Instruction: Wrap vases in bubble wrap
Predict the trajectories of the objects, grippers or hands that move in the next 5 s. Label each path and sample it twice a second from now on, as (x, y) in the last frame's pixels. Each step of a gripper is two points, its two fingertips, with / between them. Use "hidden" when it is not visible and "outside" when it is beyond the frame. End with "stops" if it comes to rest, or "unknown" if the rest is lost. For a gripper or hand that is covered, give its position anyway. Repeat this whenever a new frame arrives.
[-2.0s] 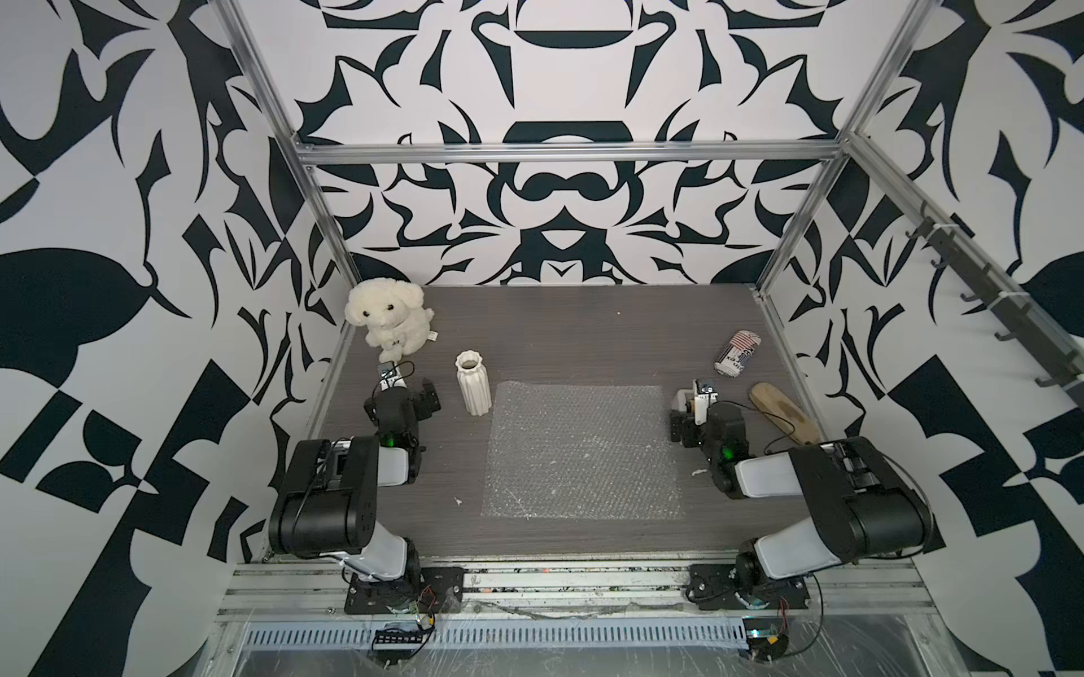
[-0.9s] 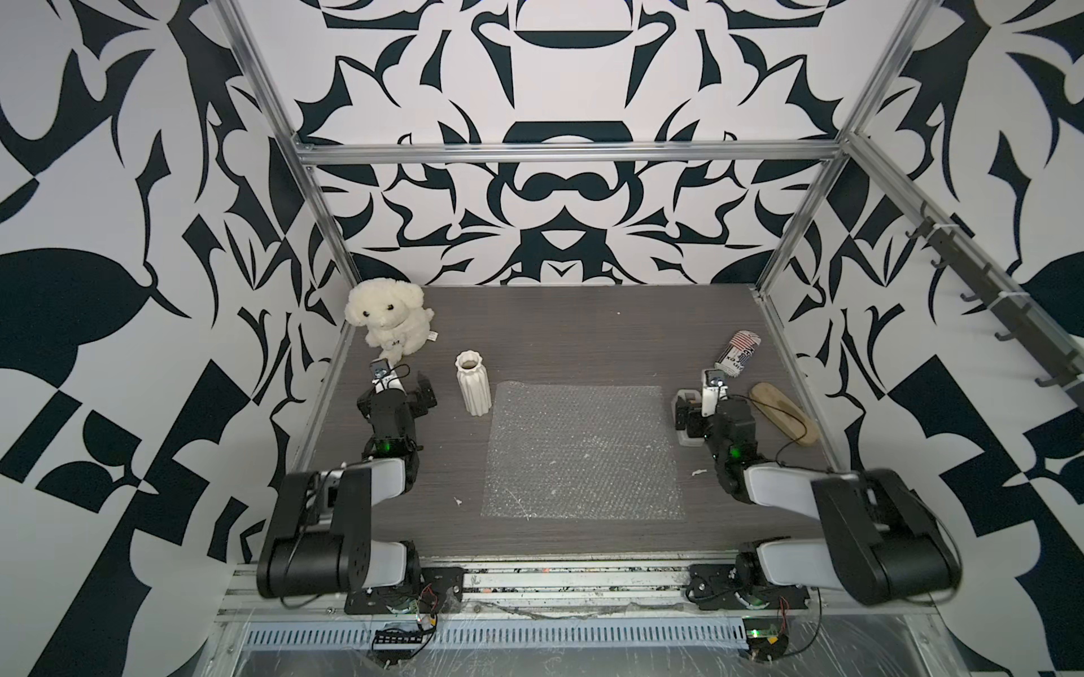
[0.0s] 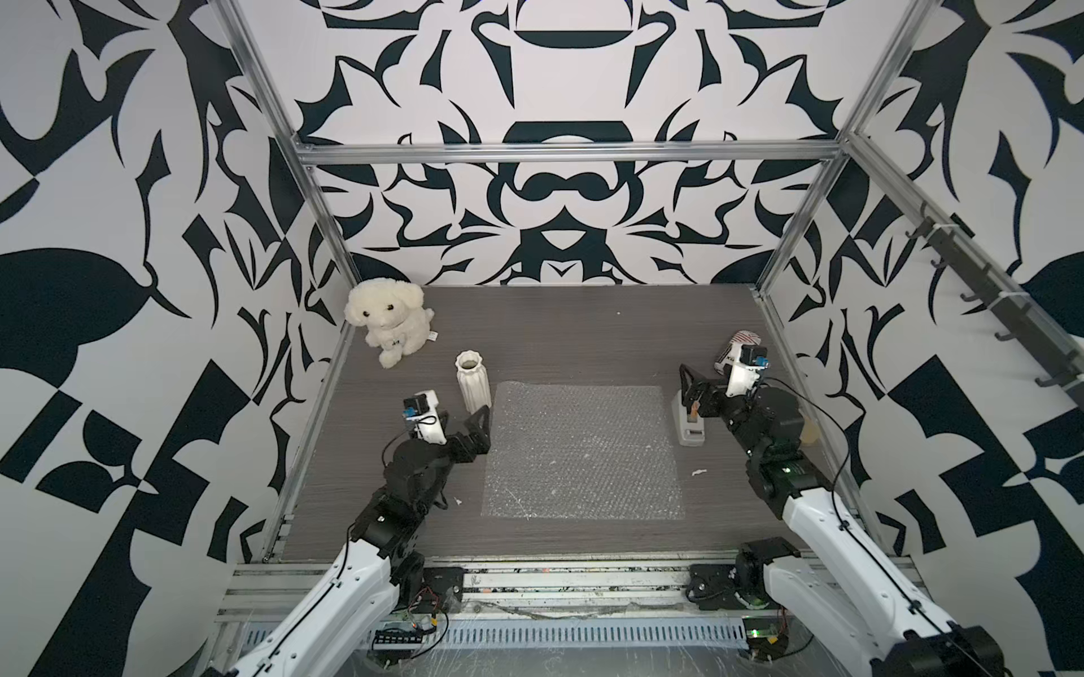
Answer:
white ribbed vase: (473, 383) (473, 383) (473, 383) (473, 383) (471, 383) (466, 373) (494, 415) (505, 439) (512, 448) (516, 452) (524, 450)
left gripper: (444, 415)/(486, 406) (440, 410)/(486, 405) (444, 386)/(491, 381) (445, 377)/(491, 372) (453, 373)/(487, 369) (448, 358)/(478, 356) (477, 397)/(508, 392) (489, 419)/(521, 415) (496, 426)/(528, 424) (500, 430)/(533, 428) (494, 427)/(539, 418)
right gripper: (683, 366)/(720, 364) (671, 371)/(713, 364) (664, 372)/(705, 364) (659, 375)/(697, 366) (656, 377)/(691, 369) (654, 382)/(686, 378) (625, 414)/(650, 441) (610, 427)/(633, 456) (601, 434)/(622, 461) (589, 442)/(608, 469) (572, 445)/(590, 471)

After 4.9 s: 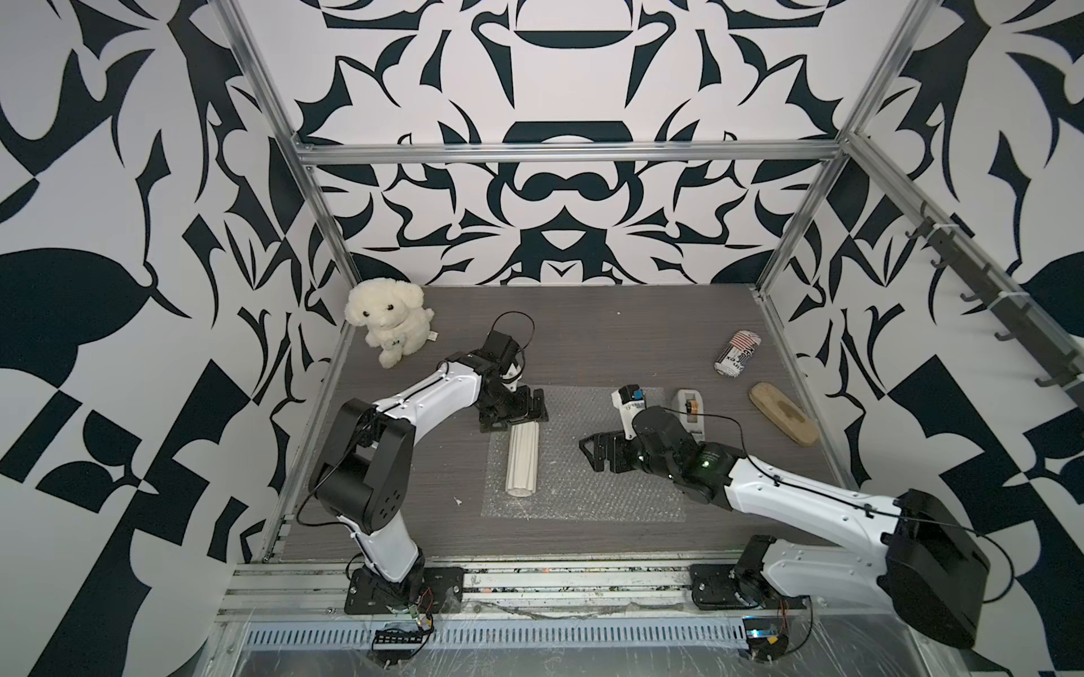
white ribbed vase: (523, 450) (525, 450) (525, 450) (525, 450) (537, 451) (550, 454) (556, 453) (559, 452) (561, 452) stops
bubble wrap sheet: (581, 452) (581, 452) (581, 452) (583, 452) (591, 450) (599, 448) (605, 447) (608, 446) (608, 442) (603, 435) (605, 433)
left gripper: (496, 425)/(545, 416) (484, 436)/(512, 424) (484, 445)/(504, 434) (494, 446)/(508, 438) (519, 443)/(526, 437) (542, 440)/(547, 435) (556, 440)/(563, 435) (558, 440)/(568, 435) (559, 438)/(571, 433) (553, 421)/(580, 408) (538, 439)/(559, 425)
right gripper: (579, 443)/(598, 471) (542, 449)/(559, 475) (524, 443)/(539, 467) (523, 440)/(535, 464) (533, 440)/(545, 466) (548, 441)/(560, 469) (559, 449)/(573, 478) (561, 457)/(576, 486) (570, 457)/(579, 486) (580, 455)/(586, 486) (587, 451)/(592, 479)

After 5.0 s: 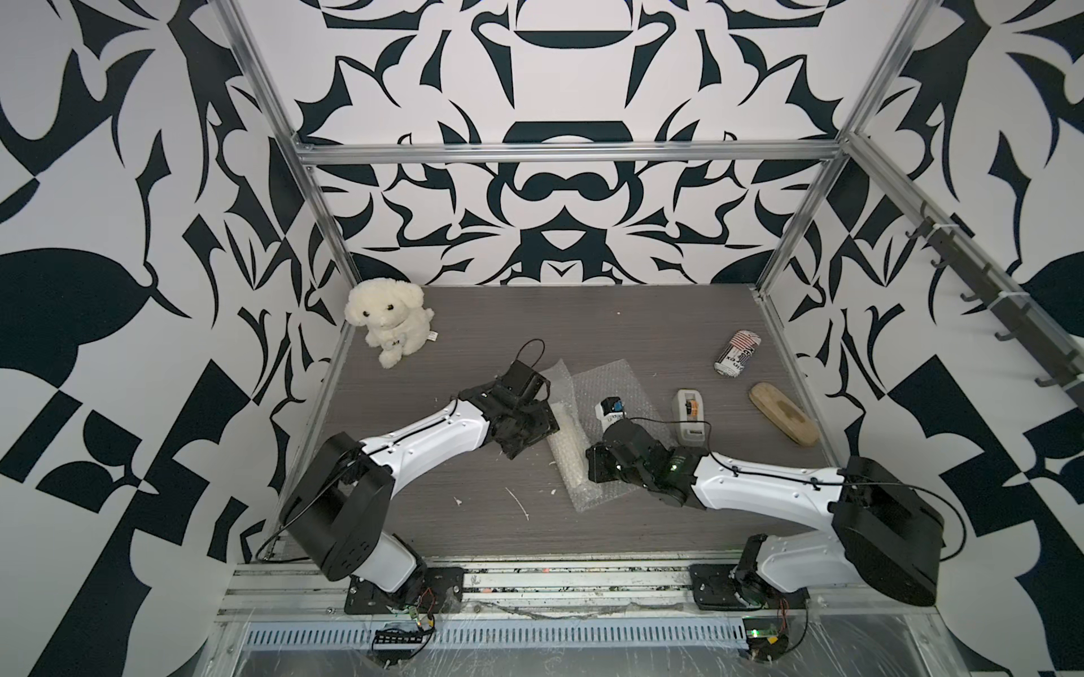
white ribbed vase: (567, 447) (569, 447) (573, 447) (576, 447) (576, 447) (575, 447) (574, 446) (581, 445) (587, 447) stops
bubble wrap sheet: (605, 433) (605, 433) (609, 433) (612, 433) (615, 434) (615, 435) (612, 436) (614, 439) (619, 442) (622, 445) (623, 451)
left gripper: (537, 440)/(557, 427) (548, 442)/(571, 428) (553, 442)/(579, 428) (553, 441)/(586, 426) (554, 436)/(592, 425) (554, 435)/(594, 424) (544, 422)/(591, 408) (542, 414)/(589, 394) (559, 434)/(598, 421) (566, 439)/(605, 429) (569, 441)/(609, 434)
right gripper: (588, 450)/(593, 479) (589, 450)/(594, 479) (591, 447)/(605, 480) (593, 453)/(609, 488) (573, 467)/(592, 496) (566, 468)/(602, 469) (568, 469)/(614, 462) (579, 463)/(627, 479) (588, 463)/(602, 498) (599, 465)/(610, 499) (635, 462)/(641, 490)

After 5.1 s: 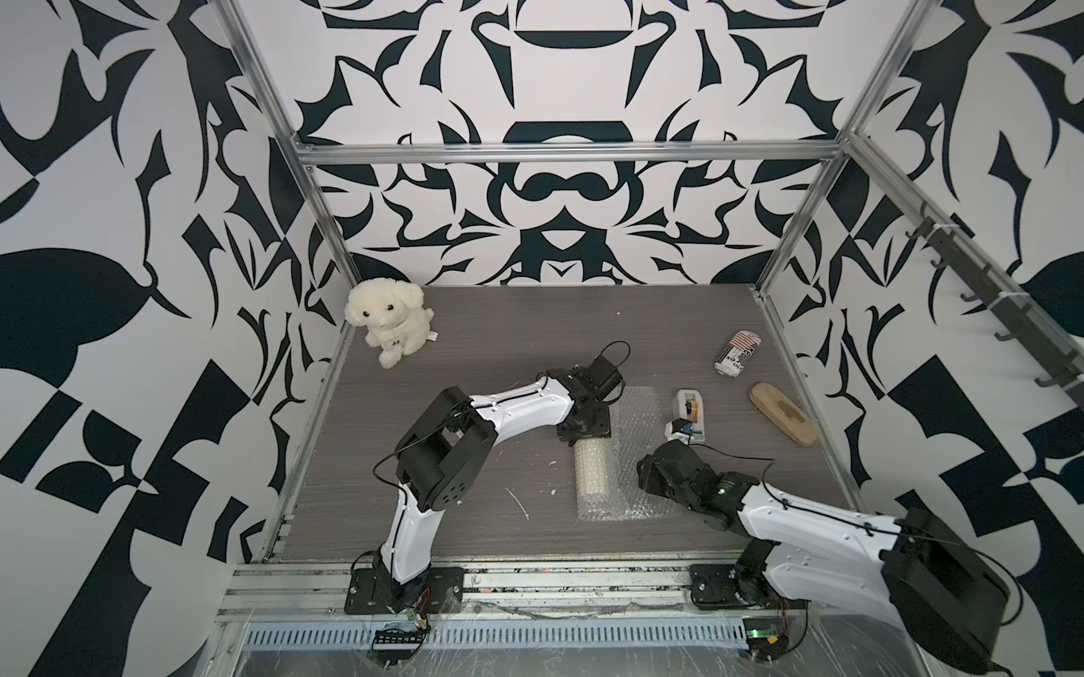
left gripper: (569, 442)/(610, 435) (569, 445)/(610, 440) (578, 449)/(620, 447) (579, 447)/(623, 445) (578, 445)/(623, 443) (576, 440)/(623, 436) (566, 416)/(623, 405) (569, 434)/(620, 421) (576, 462)/(616, 449) (581, 457)/(624, 448) (586, 451)/(631, 447)
right gripper: (640, 462)/(645, 489) (639, 460)/(644, 486) (644, 454)/(649, 482) (613, 489)/(634, 522) (584, 492)/(644, 477) (579, 493)/(628, 482) (593, 486)/(645, 489) (601, 483)/(637, 503) (606, 481)/(622, 518) (602, 488)/(637, 501) (598, 495)/(654, 484)

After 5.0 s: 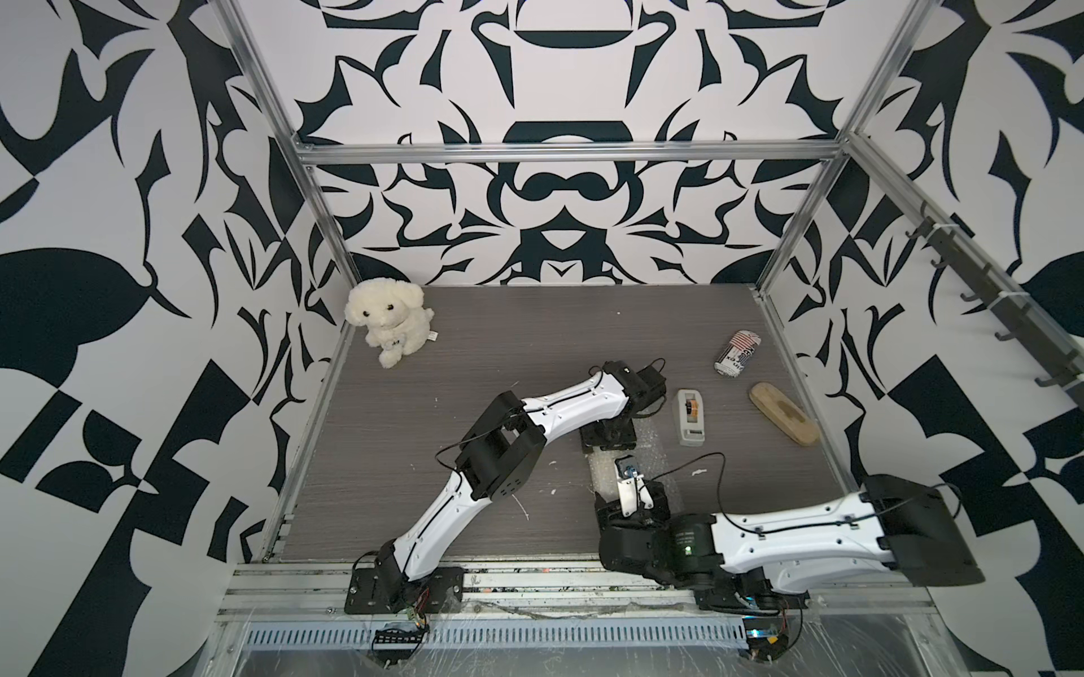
white ribbed vase: (606, 464) (610, 462) (610, 460) (607, 456) (617, 459) (620, 462) stops
left gripper: (586, 450)/(632, 447) (586, 450)/(632, 447) (583, 448)/(630, 442) (568, 412)/(630, 400) (575, 451)/(625, 439) (586, 455)/(628, 445) (595, 451)/(638, 444) (604, 446)/(647, 442) stops
right gripper: (598, 496)/(655, 482) (575, 496)/(625, 479) (584, 493)/(623, 480) (605, 479)/(647, 489) (617, 472)/(628, 511) (618, 471)/(628, 511) (622, 477)/(632, 513) (631, 479)/(641, 514) (652, 489)/(661, 516) (654, 491)/(662, 513) (650, 478)/(659, 499)

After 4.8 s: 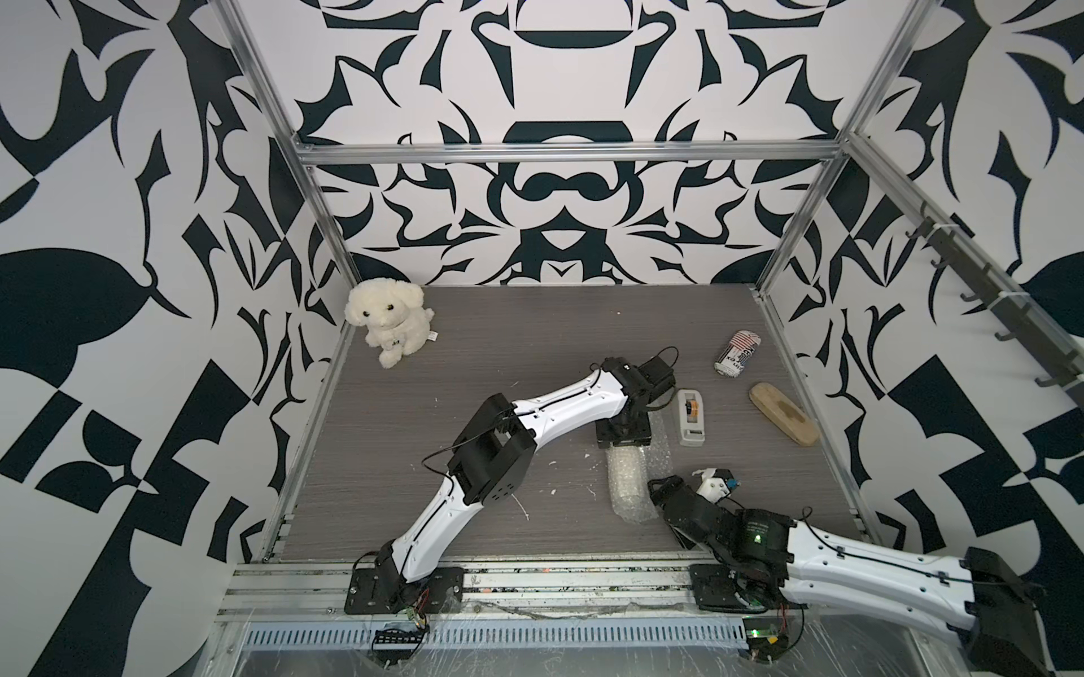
right gripper: (649, 482)/(657, 503) (652, 471)/(661, 493) (655, 461)/(664, 482) (651, 455)/(663, 477) (648, 451)/(661, 471) (646, 438)/(662, 460) (651, 436)/(665, 458) (656, 444)/(667, 464) (657, 454)/(666, 471) (646, 448)/(659, 467) (641, 447)/(656, 465)

